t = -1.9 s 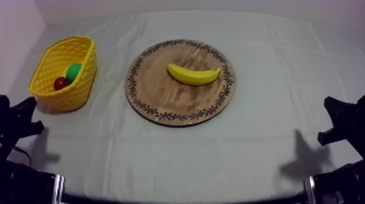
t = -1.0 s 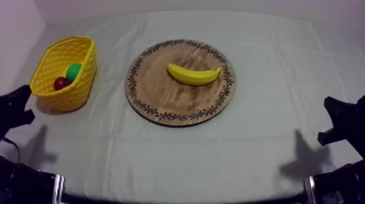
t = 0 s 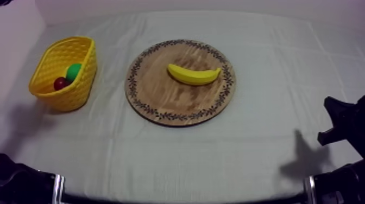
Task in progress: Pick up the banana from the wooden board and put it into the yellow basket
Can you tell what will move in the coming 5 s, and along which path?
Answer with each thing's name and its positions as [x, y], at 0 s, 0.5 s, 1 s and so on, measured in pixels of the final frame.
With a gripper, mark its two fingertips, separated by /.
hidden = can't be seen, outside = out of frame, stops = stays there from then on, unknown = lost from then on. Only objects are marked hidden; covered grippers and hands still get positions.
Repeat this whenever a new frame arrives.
yellow banana: [194, 76] [194, 76] [194, 76] [194, 76] [194, 76] [194, 76] [194, 76] [194, 76] [194, 76] [194, 74] [190, 66]
robot's left gripper: outside outside outside outside outside/[168, 7] outside/[162, 23] [157, 17]/[161, 45] [170, 42]/[173, 68] [181, 55]/[183, 78] [185, 60]/[187, 81] [185, 66]/[185, 78]

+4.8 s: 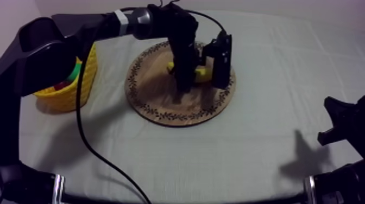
yellow banana: [193, 73] [184, 55] [166, 36] [107, 14] [59, 5] [54, 32] [52, 55] [55, 63] [59, 73] [60, 80] [60, 80]
robot's left gripper: [185, 65]/[186, 80] [183, 63]/[184, 73] [161, 32]/[165, 43] [101, 8]/[109, 16] outside [43, 26]/[54, 24] [49, 54]/[61, 53] [54, 60]/[65, 59] [49, 60]/[70, 58] [49, 51]/[63, 50] [35, 33]/[36, 33]

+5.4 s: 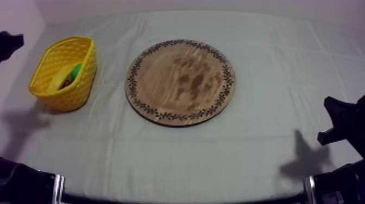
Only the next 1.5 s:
robot's left gripper: [18, 43]/[18, 43] [19, 86]/[19, 86] [32, 101]/[33, 101] [33, 101]/[33, 101]

